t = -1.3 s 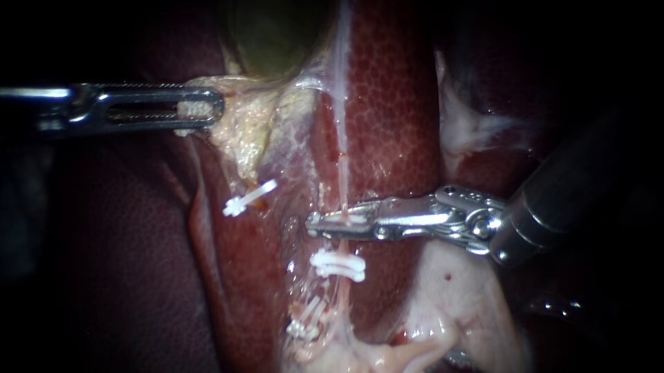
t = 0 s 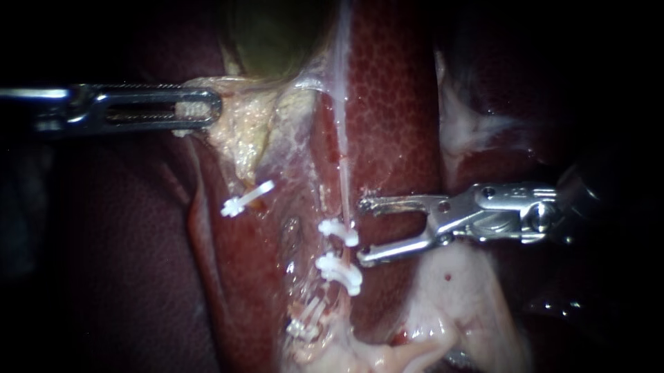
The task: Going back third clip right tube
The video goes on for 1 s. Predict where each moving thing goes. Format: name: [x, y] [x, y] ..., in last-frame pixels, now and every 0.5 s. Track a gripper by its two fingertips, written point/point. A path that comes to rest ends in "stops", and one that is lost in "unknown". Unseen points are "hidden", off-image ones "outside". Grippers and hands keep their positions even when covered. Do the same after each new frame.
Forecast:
right gripper: [362, 205]/[360, 258] [374, 198]/[375, 255] [394, 182]/[399, 246]

